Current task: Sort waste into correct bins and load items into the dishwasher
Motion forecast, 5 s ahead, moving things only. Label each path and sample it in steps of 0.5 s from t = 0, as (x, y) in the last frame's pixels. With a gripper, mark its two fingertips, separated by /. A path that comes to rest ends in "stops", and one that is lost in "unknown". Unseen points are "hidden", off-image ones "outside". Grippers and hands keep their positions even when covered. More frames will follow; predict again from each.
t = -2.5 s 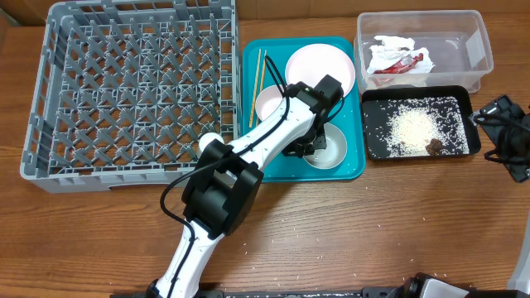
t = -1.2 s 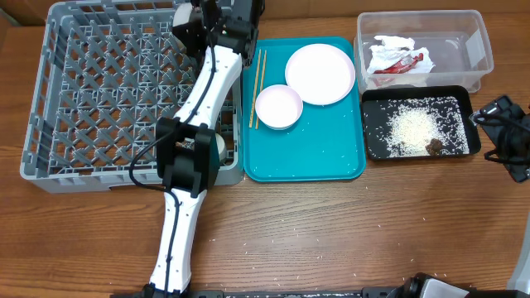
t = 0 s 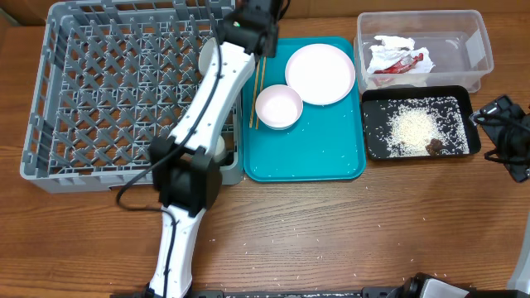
pink bowl: (279, 107) (282, 104) (287, 99) (245, 89) (196, 77) (173, 74) (180, 81) (187, 88) (189, 89) (190, 89) (194, 90)
pink plate: (320, 74) (319, 66) (319, 55) stops
robot's left gripper: (235, 33)/(264, 37) (266, 75)/(294, 84) (271, 92)/(271, 92) (259, 70)/(259, 70) (165, 68)/(165, 68) (163, 80)/(163, 80) (181, 78)/(182, 78) (176, 91)/(176, 91) (174, 93)/(174, 93) (177, 89)/(178, 89) (178, 91)/(178, 91)

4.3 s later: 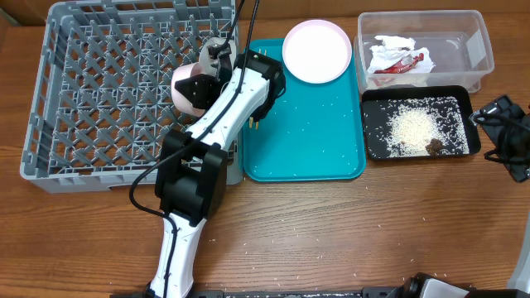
pink bowl: (190, 89) (191, 89) (196, 91) (202, 94) (208, 100) (214, 106) stops
pink plate: (317, 51) (317, 51) (317, 51) (317, 51) (317, 51) (317, 51) (317, 51) (317, 51) (311, 69) (308, 94) hidden
robot's left gripper: (176, 87)/(176, 87) (178, 89)/(178, 89) (173, 90)/(181, 93) (171, 91)/(188, 94) (204, 89)/(229, 91) (264, 35)/(302, 31) (278, 72)/(303, 62) (282, 81)/(302, 73) (276, 95)/(288, 90) (273, 97)/(273, 97) (187, 10)/(187, 10)

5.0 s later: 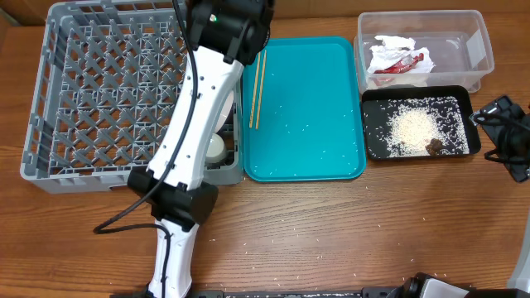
pink plate: hidden (138, 26) (156, 40) (168, 48) stops
robot's left gripper: (187, 10)/(187, 10) (120, 21)/(121, 21) (143, 34)/(146, 34) (183, 20)/(222, 26) (261, 66)/(296, 69) (262, 91)/(292, 94) (259, 95)/(289, 98) (254, 92)/(284, 94) (256, 89)/(286, 91) (257, 83)/(290, 85) (259, 80)/(292, 82)

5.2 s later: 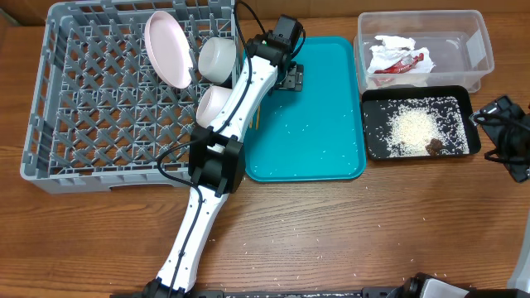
wooden chopstick: (261, 89) (268, 98) (247, 88) (210, 85) (186, 111) (190, 108) stops
robot's left gripper: (260, 81)/(293, 82) (271, 92)/(279, 92) (266, 87)/(266, 87) (186, 90)/(186, 90) (184, 101)/(184, 101) (170, 101)/(189, 101) (248, 57)/(274, 62) (255, 79)/(279, 85) (249, 83)/(276, 90) (254, 84)/(279, 91) (253, 94)/(279, 93)

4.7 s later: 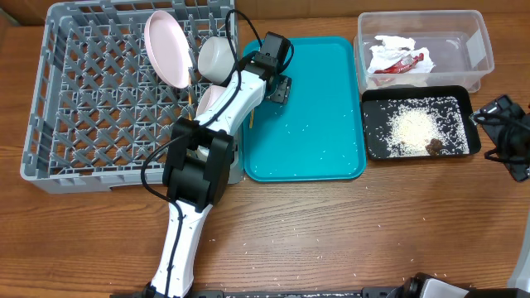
wooden chopstick: (255, 89) (274, 95) (301, 114) (312, 128) (314, 132) (313, 132) (314, 132) (310, 137) (274, 100) (239, 85) (211, 103)
robot's left gripper: (254, 86)/(280, 91) (257, 96)/(273, 95) (302, 117)/(302, 117) (298, 91)/(298, 91) (274, 76)/(297, 80) (301, 120)/(317, 124) (312, 124)/(325, 128) (315, 131)/(315, 131) (287, 91)/(287, 91) (216, 74)/(216, 74) (195, 95)/(195, 95)

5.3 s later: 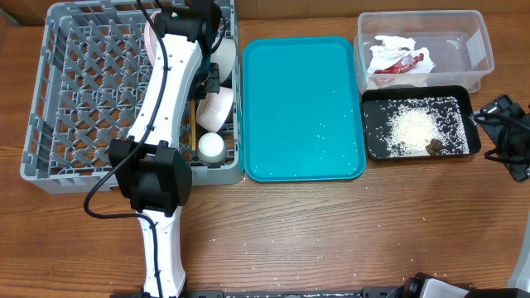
wooden chopstick: (193, 115) (185, 121) (189, 127) stops
robot's left gripper: (193, 98)/(194, 98) (176, 103)/(177, 103) (158, 102)/(197, 103) (127, 99)/(182, 94) (115, 180)/(169, 166) (172, 186)/(215, 189) (179, 213)/(220, 211) (154, 180)/(201, 186) (144, 167)/(193, 172) (143, 168)/(191, 171) (147, 175)/(192, 176)

